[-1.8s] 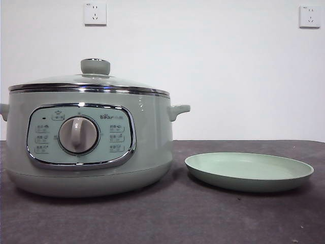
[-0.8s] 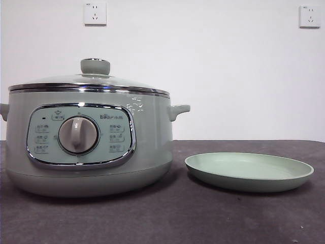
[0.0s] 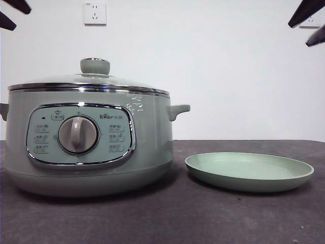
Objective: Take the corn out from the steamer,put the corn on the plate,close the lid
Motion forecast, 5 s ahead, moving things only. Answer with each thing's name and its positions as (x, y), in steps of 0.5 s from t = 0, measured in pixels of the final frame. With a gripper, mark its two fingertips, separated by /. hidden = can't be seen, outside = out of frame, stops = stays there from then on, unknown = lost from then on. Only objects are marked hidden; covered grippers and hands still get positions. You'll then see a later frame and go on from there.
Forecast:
glass lid with knob: (89, 80) (89, 80) (89, 80) (89, 80) (89, 80) (81, 61) (47, 5) hidden hidden hidden (43, 2)
left gripper: (14, 28)/(29, 12) (47, 22)/(64, 1) (80, 59)/(110, 46) (83, 67)/(111, 60) (86, 73)/(111, 70) (76, 49)/(103, 45) outside outside outside outside outside
right gripper: (290, 26)/(307, 45) (275, 12)/(306, 48) (272, 10)/(303, 47) (273, 13)/(306, 48) (273, 15)/(307, 49) (247, 0)/(271, 35) (159, 8)/(191, 43) (87, 87)/(124, 94) (92, 131)/(115, 133) (105, 107)/(121, 104) (241, 55)/(257, 39)

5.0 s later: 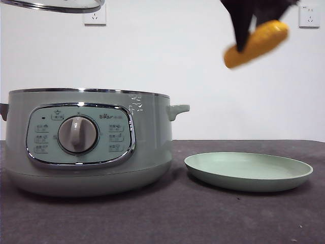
glass lid with knob: (43, 3) (46, 1) (46, 1) (47, 1) (51, 4) (63, 25) (88, 43) (91, 46) (87, 64) (86, 76) (86, 77)
yellow corn cob: (256, 44) (252, 151) (252, 160) (254, 164) stops
left gripper: outside outside outside outside outside (60, 8)/(87, 9) (84, 26)/(111, 25) (87, 30)/(114, 29) (84, 48)/(112, 48) (83, 66)/(111, 64) (83, 68)/(111, 66)
right gripper: (241, 51)/(257, 35) (237, 154)/(254, 145) (237, 164)/(255, 154) (230, 168)/(265, 162) (229, 121)/(269, 123) (238, 54)/(280, 62) (247, 34)/(289, 45) stops

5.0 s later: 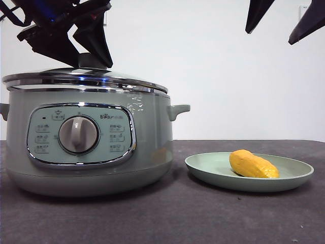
left gripper: (83, 68)/(111, 66) (85, 71)/(113, 69) (86, 73)/(114, 71) (84, 74)/(120, 71) (69, 44)/(106, 36) (49, 19)/(69, 10) (30, 39)/(34, 34) (25, 49)/(29, 45) outside outside outside
right gripper: (248, 33)/(290, 44) (248, 33)/(290, 44) (250, 34)/(292, 45) (250, 35)/(292, 46) (253, 33)/(293, 43) (268, 36)/(291, 43) (289, 60)/(292, 65) (291, 69)/(294, 74) stops

